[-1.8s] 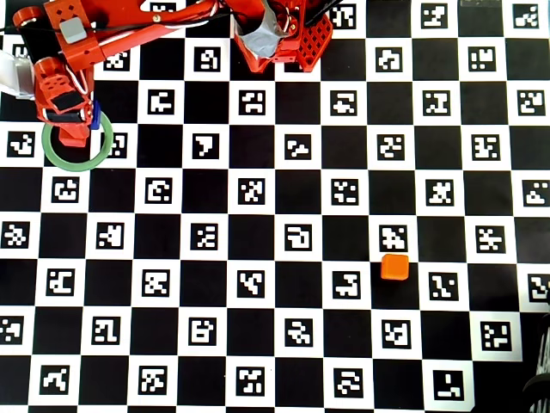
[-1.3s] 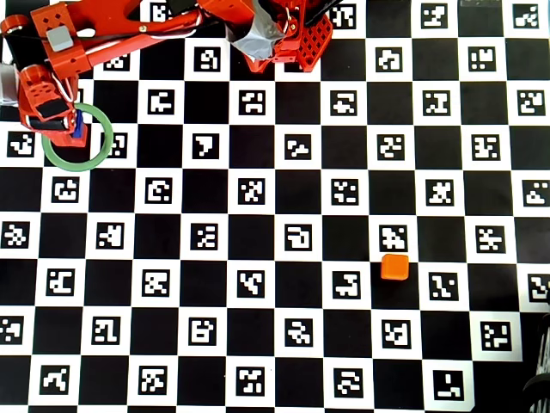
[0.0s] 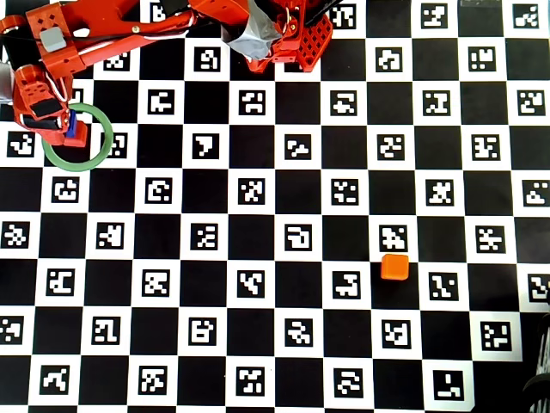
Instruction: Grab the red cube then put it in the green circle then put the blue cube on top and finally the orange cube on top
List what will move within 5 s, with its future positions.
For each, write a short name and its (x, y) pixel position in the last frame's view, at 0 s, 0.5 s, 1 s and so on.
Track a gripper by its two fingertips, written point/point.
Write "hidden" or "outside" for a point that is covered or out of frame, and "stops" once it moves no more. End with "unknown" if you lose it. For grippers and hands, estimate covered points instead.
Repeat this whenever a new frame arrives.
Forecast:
red robot gripper: (59, 142)/(66, 111) (62, 143)/(69, 112) (64, 143)/(70, 113) (64, 143)/(70, 113) (63, 149)/(70, 114) (61, 157)/(70, 112) (58, 164)/(70, 110) (57, 145)/(65, 93) (109, 188)/(118, 127) (248, 251)/(257, 182) (347, 288)/(352, 213)

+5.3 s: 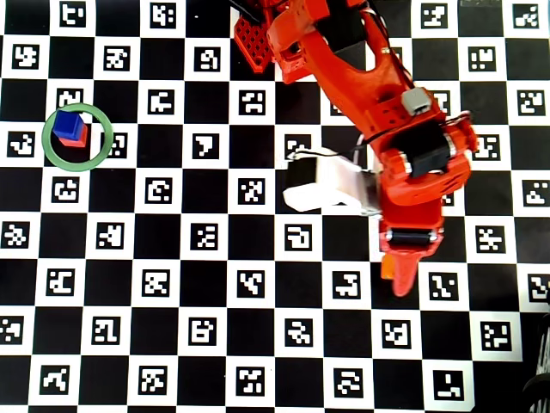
red robot gripper: (400, 295)/(400, 221) (422, 296)/(422, 224) (413, 301)/(412, 236) (418, 310)/(413, 242) (424, 318)/(416, 244) (407, 318)/(402, 253) (403, 317)/(399, 253) (399, 316)/(395, 254) (396, 316)/(393, 254) stops

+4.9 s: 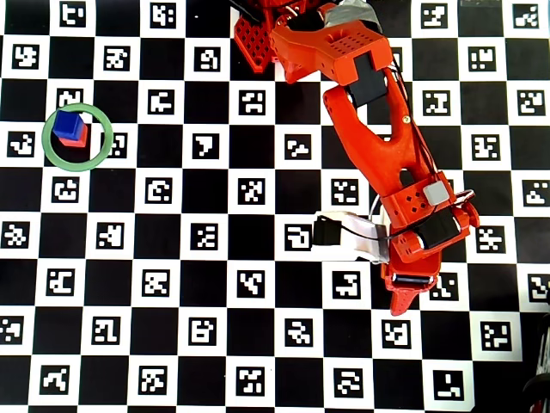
orange cube: (394, 267) (394, 267) (395, 264) hidden hidden hidden (99, 127) (85, 121) (70, 115) (65, 114) (64, 114)
red robot gripper: (396, 315)/(393, 254) (396, 301)/(393, 254) (397, 283)/(394, 253) (401, 283)/(398, 253) (332, 273)/(332, 242) (201, 203)/(205, 173) (93, 147)/(101, 117) (80, 142)/(86, 111) (66, 136)/(71, 104) (61, 136)/(66, 103) (60, 136)/(65, 103)

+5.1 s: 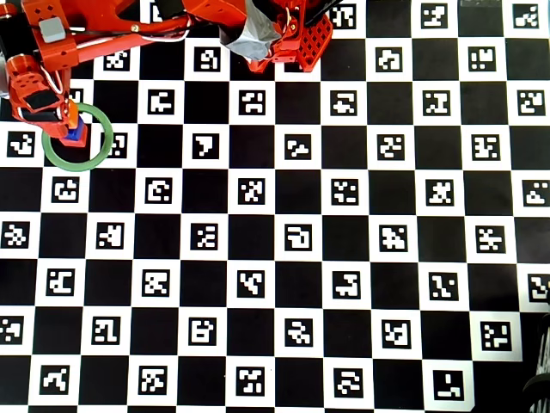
red robot gripper: (60, 136)/(65, 103) (63, 137)/(68, 104) (60, 137)/(65, 105) (58, 138)/(63, 105) (58, 138)/(63, 105) (58, 138)/(63, 105) (59, 138)/(64, 105) (61, 139)/(66, 106) (62, 139)/(66, 106) (64, 139)/(67, 107) (63, 149)/(67, 107)

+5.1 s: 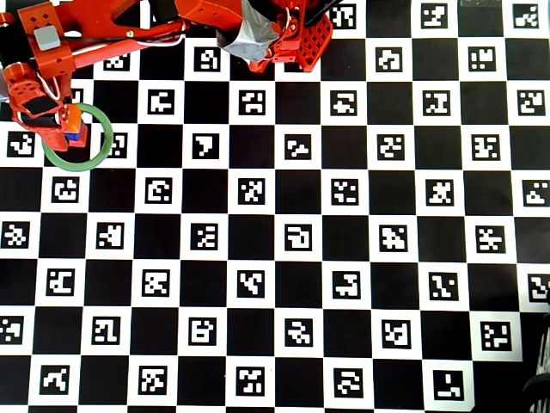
red robot gripper: (63, 151)/(67, 107) (59, 154)/(64, 102) (39, 141)/(50, 87) (50, 155)/(64, 103) (126, 184)/(137, 142) (202, 213)/(211, 182) (262, 205)/(256, 188) (295, 167)/(286, 161) (292, 145)/(284, 140) stops

